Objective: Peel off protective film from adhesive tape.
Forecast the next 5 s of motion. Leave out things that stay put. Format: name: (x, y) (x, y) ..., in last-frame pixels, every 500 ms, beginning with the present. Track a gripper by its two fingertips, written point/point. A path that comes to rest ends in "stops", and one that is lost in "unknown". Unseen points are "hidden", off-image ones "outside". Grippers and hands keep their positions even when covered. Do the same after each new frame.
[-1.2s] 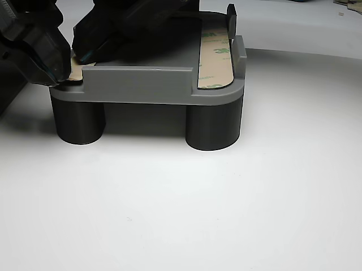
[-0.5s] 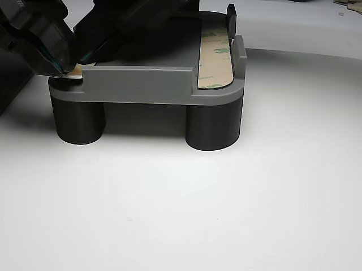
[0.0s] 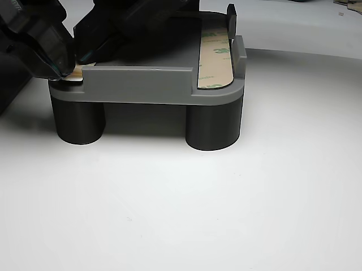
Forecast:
left gripper: (61, 79)/(71, 74) (63, 78)/(72, 73) (64, 76)/(73, 72) (66, 75)/(74, 71) (66, 75)/(75, 71) (67, 75)/(75, 71) (67, 76)/(76, 72) (69, 80)/(77, 75) (70, 83)/(79, 77) (67, 84)/(76, 78) (63, 84)/(72, 78)

